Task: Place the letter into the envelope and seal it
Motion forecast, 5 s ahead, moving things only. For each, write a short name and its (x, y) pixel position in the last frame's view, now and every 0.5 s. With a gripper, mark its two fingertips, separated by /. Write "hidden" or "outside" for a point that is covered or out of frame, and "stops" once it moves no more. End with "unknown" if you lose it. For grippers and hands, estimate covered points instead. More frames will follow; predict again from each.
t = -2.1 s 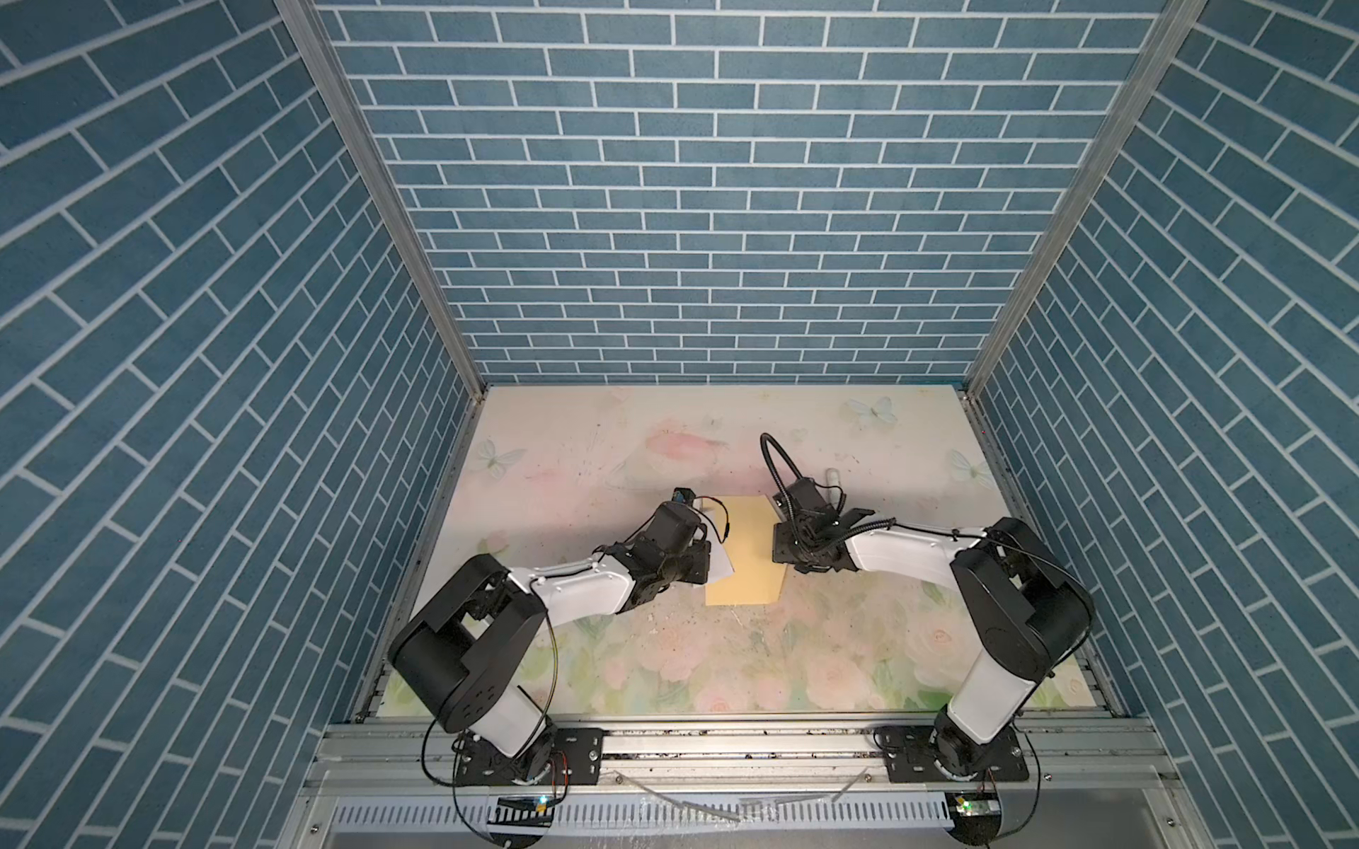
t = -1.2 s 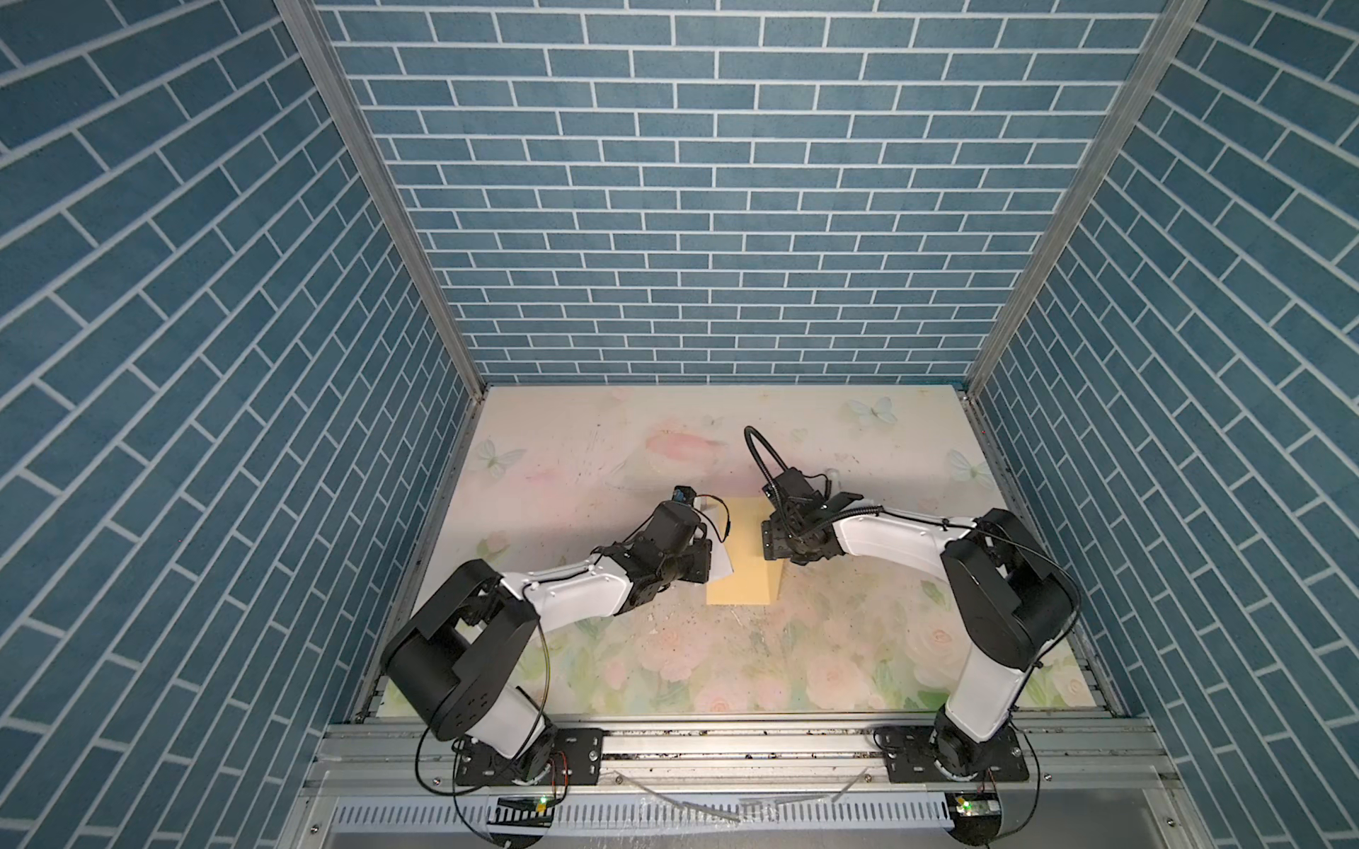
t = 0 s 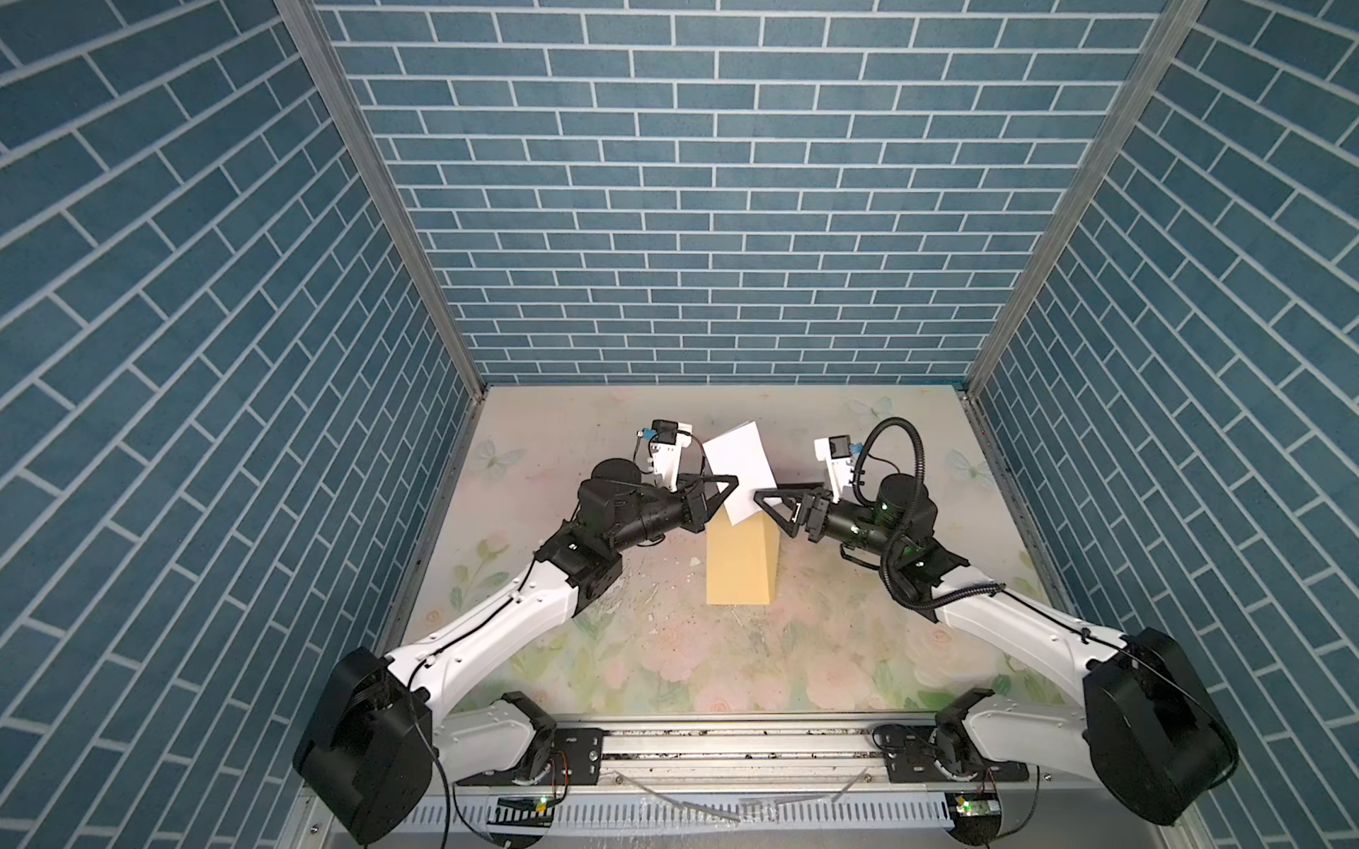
white folded letter: (741, 471) (741, 470) (752, 482) (784, 529) (786, 539) (781, 534) (777, 529) (773, 524) stops
robot's left gripper: (737, 480)/(737, 480) (739, 480)/(739, 480) (715, 489)/(736, 492) (697, 531)/(732, 532) (701, 550)/(736, 549) (707, 549)/(736, 549) (711, 546)/(738, 545) (713, 545)/(736, 544) (717, 538)/(734, 539) (717, 531)/(731, 532) (718, 527)/(730, 528)
robot's right gripper: (757, 495)/(771, 489) (757, 484)/(758, 484) (768, 496)/(769, 496) (792, 536)/(793, 537) (799, 547)/(801, 547) (797, 548)/(799, 549) (791, 540)/(792, 540) (787, 534)/(788, 534) stops

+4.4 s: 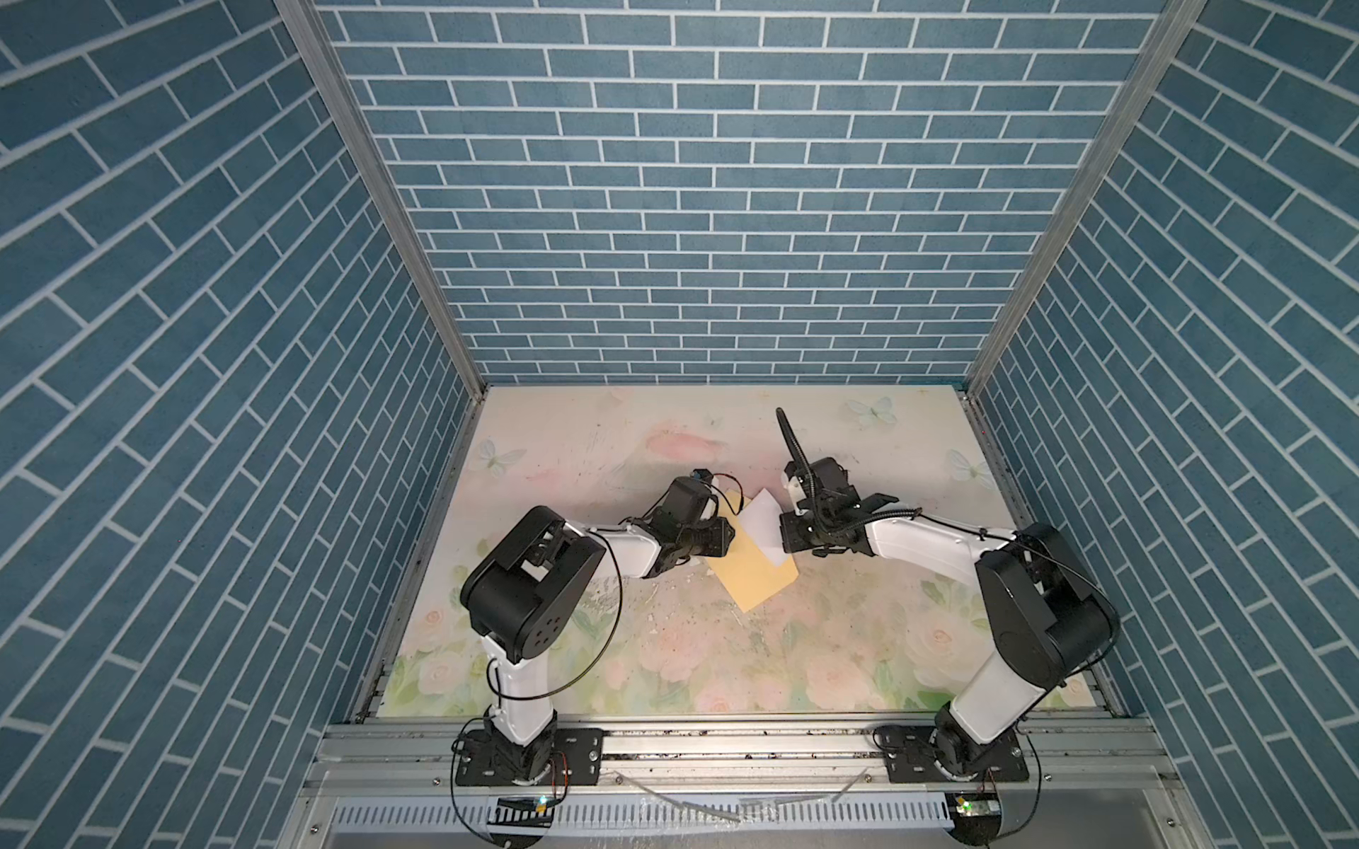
yellow envelope: (747, 554) (748, 550) (749, 546) (750, 542) (748, 540) (747, 539) (750, 537) (753, 533) stops
white folded letter: (767, 526) (765, 523) (763, 519) (761, 513) (755, 508) (754, 504) (756, 504) (758, 505) (765, 507) (775, 505) (786, 506)
robot's left gripper: (718, 532)/(733, 533) (718, 528)/(730, 528) (718, 526)/(729, 526) (719, 525)/(730, 526) (696, 525)/(718, 526) (691, 538)/(710, 538) (702, 532)/(713, 531) (704, 529)/(714, 529) (705, 528)/(715, 528) (708, 524)/(717, 525) (716, 511)/(726, 512)
robot's right gripper: (783, 532)/(784, 532) (780, 533)/(781, 532) (777, 529)/(778, 528) (772, 521)/(773, 521) (769, 512)/(770, 512) (768, 510)/(769, 510) (771, 502)/(772, 501) (773, 510)/(774, 510) (773, 516)/(774, 516) (789, 505)/(790, 505) (800, 508)/(801, 508)

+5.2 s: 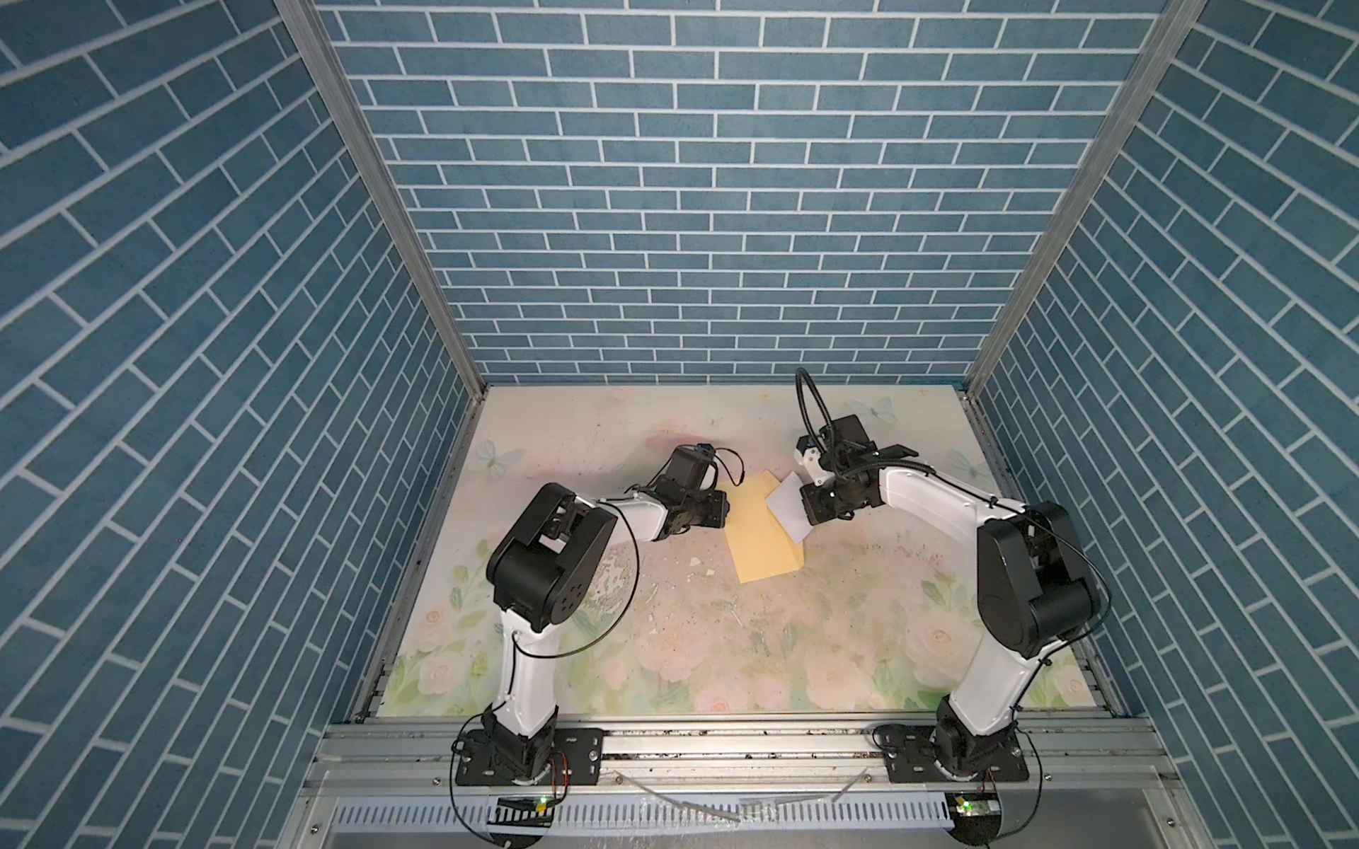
robot's right gripper: (805, 511)/(806, 511) (798, 504)/(799, 504) (790, 500)/(791, 500) (787, 508)/(788, 508) (780, 513)/(781, 513) (774, 507)/(797, 508) (772, 498)/(798, 498) (772, 506)/(793, 506) (776, 509)/(784, 510) (769, 509)/(775, 509) (771, 488)/(786, 490)

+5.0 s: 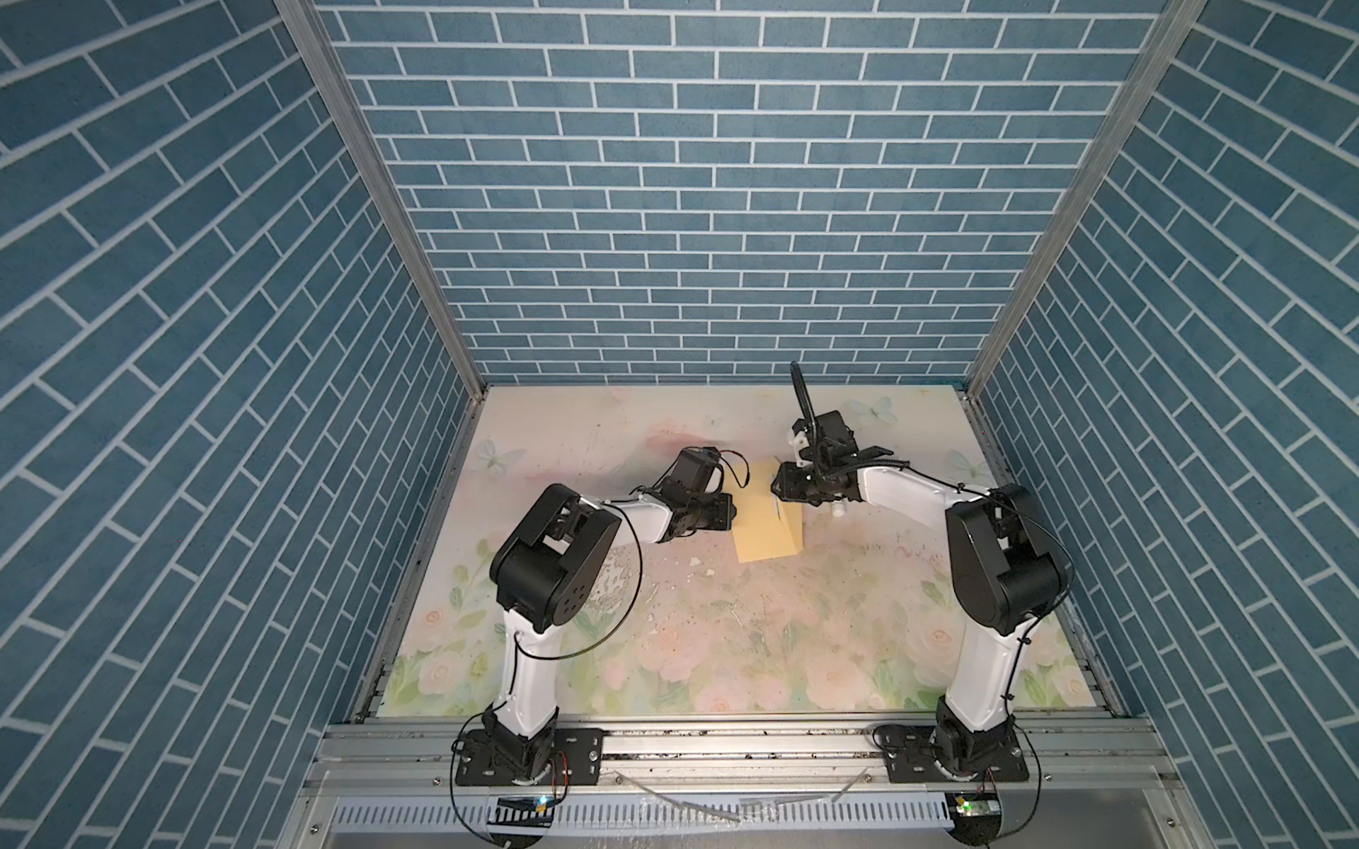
yellow envelope: (764, 512) (766, 510) (767, 509) (767, 509) (767, 509) (767, 509) (757, 514) (742, 522) (726, 531) stops
robot's left gripper: (727, 511)/(736, 511) (728, 504)/(737, 505) (731, 501)/(738, 501) (731, 501)/(739, 501) (706, 487)/(725, 490) (689, 484)/(718, 491) (686, 484)/(717, 492) (687, 474)/(715, 483) (733, 474)/(762, 492) (763, 504)/(789, 521) (760, 520)/(765, 523)
robot's right gripper: (771, 488)/(786, 490) (764, 489)/(781, 491) (759, 488)/(774, 492) (757, 486)/(772, 490) (784, 436)/(819, 441) (784, 477)/(808, 481) (784, 485)/(785, 485) (775, 503)/(776, 504) (795, 475)/(822, 495) (863, 486)/(901, 509) (862, 496)/(900, 518)

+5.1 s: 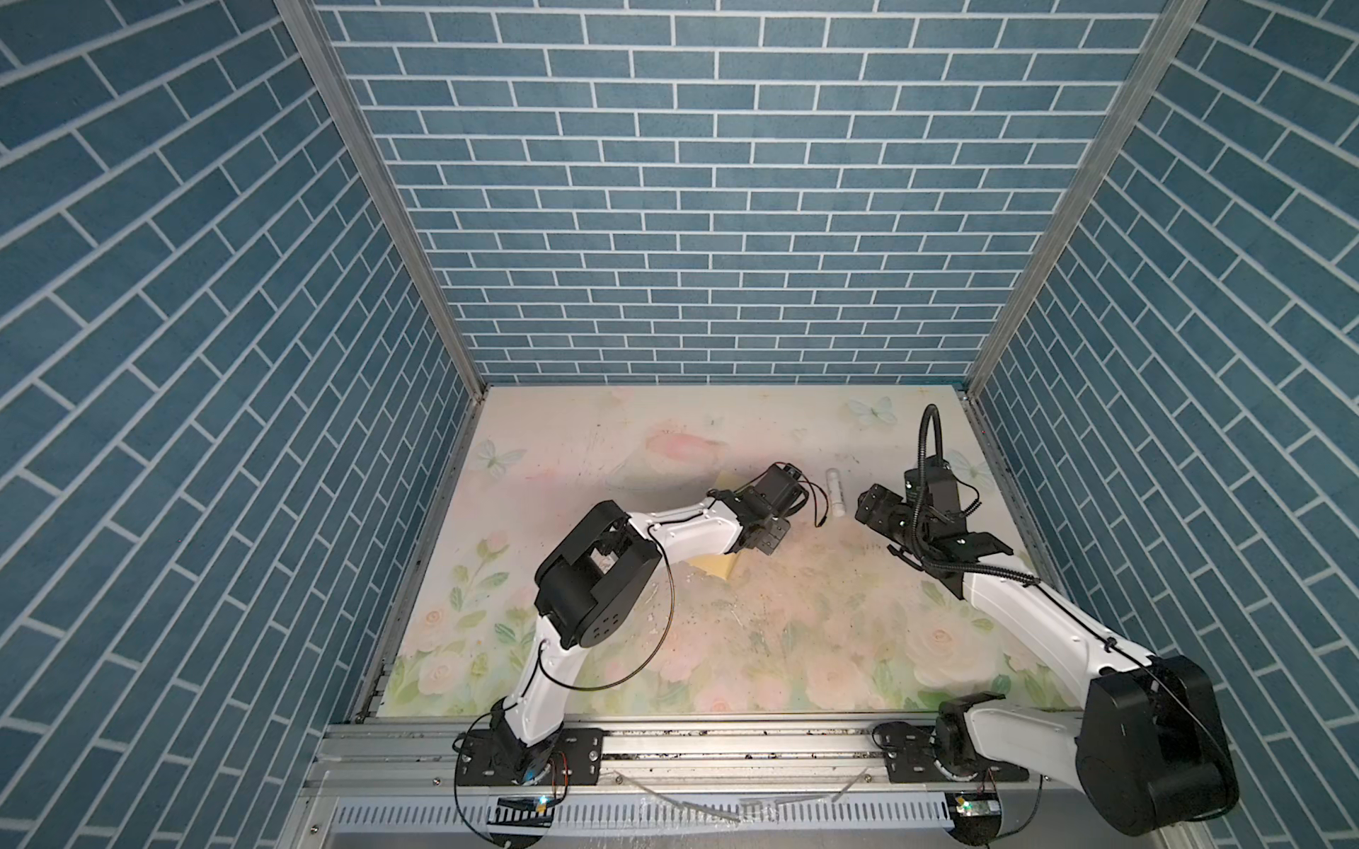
yellow envelope: (718, 531) hidden (750, 531) (757, 542) stops
white glue stick: (837, 495) (837, 495) (837, 495) (837, 495) (837, 495) (837, 495) (837, 495) (837, 495) (833, 461) (793, 471) (768, 481)
translucent glue cap: (832, 475) (832, 475) (832, 475) (832, 475) (832, 475) (832, 475) hidden hidden (835, 431) (797, 446) (772, 455)
robot's left gripper: (763, 519)/(763, 519) (754, 525)/(754, 525) (764, 555)/(764, 555) (769, 567)/(768, 569) (764, 517)/(779, 565) (725, 498)/(768, 541) (702, 502)/(750, 529) (695, 510)/(744, 532) (720, 507)/(766, 533) (753, 489)/(790, 513) (745, 490)/(777, 504)
robot's right gripper: (861, 497)/(900, 519) (866, 499)/(908, 517) (863, 505)/(911, 525) (854, 514)/(901, 532) (841, 482)/(882, 491) (828, 470)/(862, 475) (819, 479)/(842, 480) (826, 487)/(837, 487) (823, 451)/(835, 453) (783, 458)/(792, 458) (762, 461)/(771, 461)

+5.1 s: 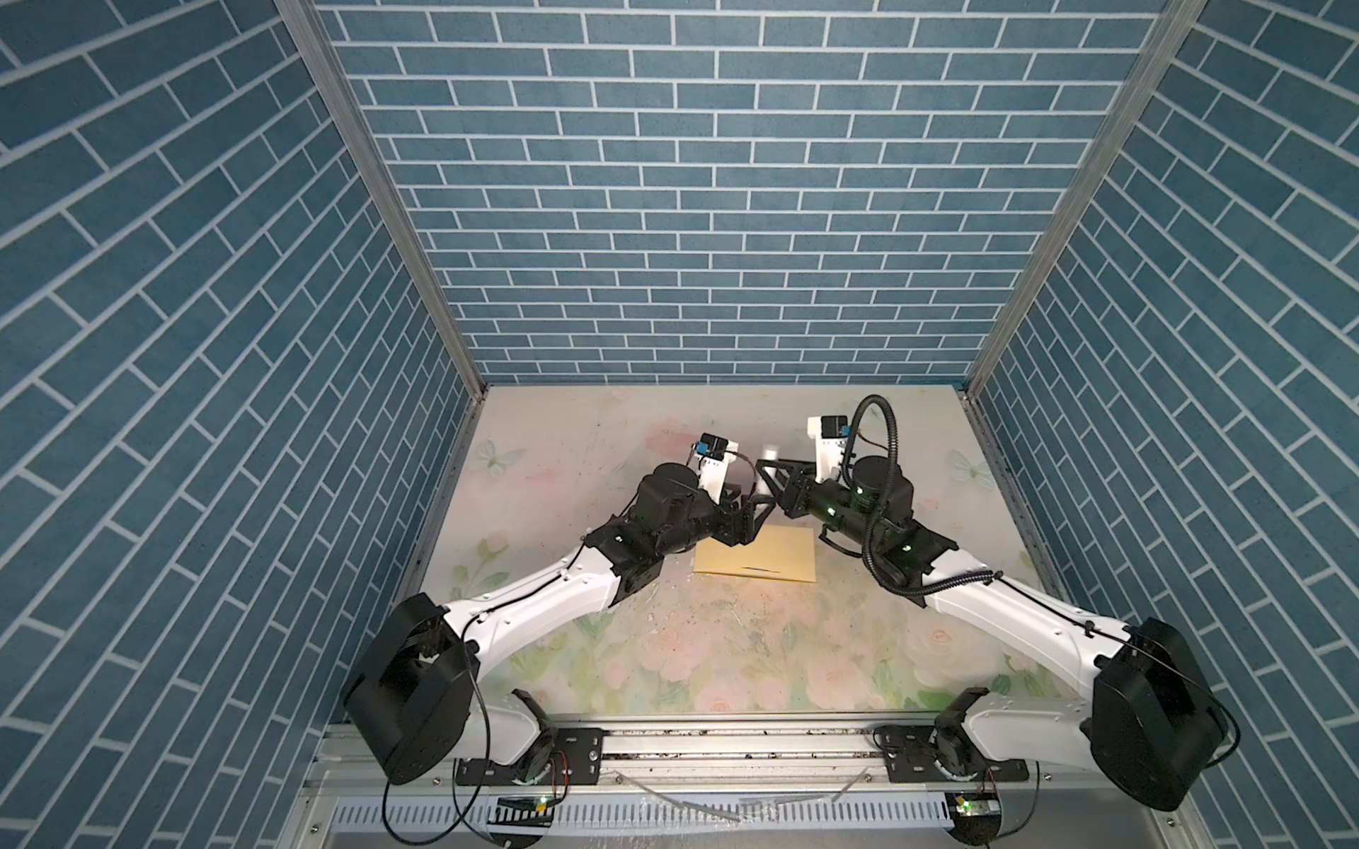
white glue stick: (764, 482) (754, 486) (728, 507) (728, 520) stops
translucent glue cap: (769, 456) (758, 463) (739, 490) (742, 503) (742, 508) (742, 509) (743, 509) hidden hidden hidden hidden
robot's left gripper: (744, 489)/(775, 502) (757, 494)/(767, 498) (729, 512)/(738, 520) (725, 520)/(733, 531) (729, 523)/(737, 535) stops
robot's right gripper: (757, 464)/(766, 463) (744, 471)/(753, 469) (751, 482)/(784, 473) (745, 508)/(775, 501) (739, 510)/(762, 505) (738, 509)/(748, 507) (744, 508)/(754, 506) (779, 473)/(789, 472) (826, 459)/(837, 460) (827, 480)/(837, 481) (823, 481)/(843, 482)

